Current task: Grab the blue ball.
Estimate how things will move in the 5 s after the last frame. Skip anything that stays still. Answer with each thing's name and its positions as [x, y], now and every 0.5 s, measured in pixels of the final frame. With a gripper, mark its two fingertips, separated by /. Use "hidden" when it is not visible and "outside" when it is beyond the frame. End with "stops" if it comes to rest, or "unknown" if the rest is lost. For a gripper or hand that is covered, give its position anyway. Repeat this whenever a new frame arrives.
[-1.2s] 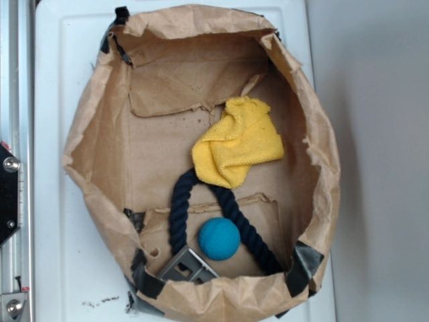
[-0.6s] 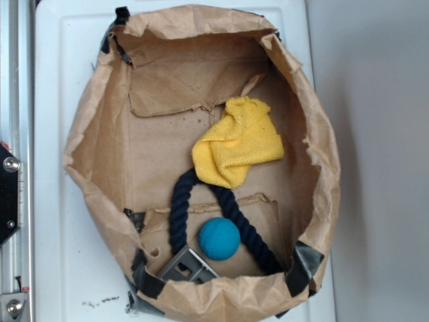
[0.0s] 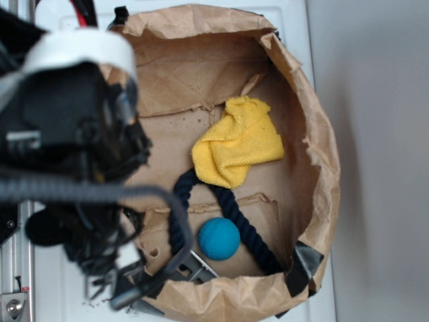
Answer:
black robot gripper: [104, 263]/[133, 246] [162, 246]/[194, 224] [198, 252]/[227, 231] [217, 257]/[245, 234] [225, 260]/[252, 235] [219, 262]/[248, 236] [214, 264]/[244, 238] [207, 263]/[239, 238] [209, 264]/[242, 242] [226, 273]/[256, 250] [236, 278]/[264, 255]

